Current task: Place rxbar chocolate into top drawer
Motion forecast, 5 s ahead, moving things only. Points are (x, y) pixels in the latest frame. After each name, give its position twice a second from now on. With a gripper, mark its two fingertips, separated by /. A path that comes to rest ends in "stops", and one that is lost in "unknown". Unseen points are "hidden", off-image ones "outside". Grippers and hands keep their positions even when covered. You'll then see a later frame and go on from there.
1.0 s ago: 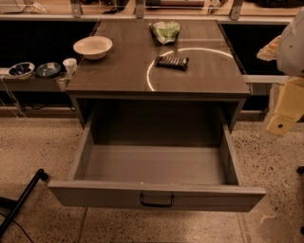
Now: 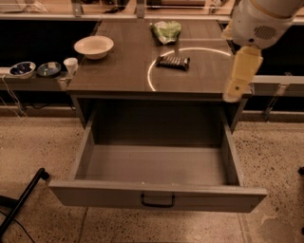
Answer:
black rxbar chocolate bar: (172, 63) (172, 63) (172, 63) (172, 63) (172, 63) (170, 63) (166, 64) (165, 62) (169, 52) (186, 37) (201, 25)
robot gripper: (230, 99)/(223, 35) (194, 78)/(196, 29) (178, 74)/(185, 38) (170, 73)/(178, 45) (165, 75)/(174, 50) (163, 75)/(171, 54) (166, 73)/(171, 58) (169, 68)/(173, 55) (175, 57)/(176, 45) (194, 45)/(193, 29) (211, 34)/(212, 15)

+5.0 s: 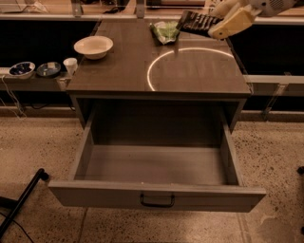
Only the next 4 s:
black rxbar chocolate bar: (201, 25) (190, 43) (180, 62) (173, 76) (160, 102) (144, 134) (139, 153) (138, 154) (138, 156)
robot gripper: (211, 34)/(212, 15) (201, 53)/(200, 32) (190, 73)/(188, 48) (183, 85)/(180, 62) (169, 110)/(166, 89) (151, 140)/(149, 124) (144, 159)/(143, 143) (144, 160)/(144, 145) (143, 166)/(146, 140)

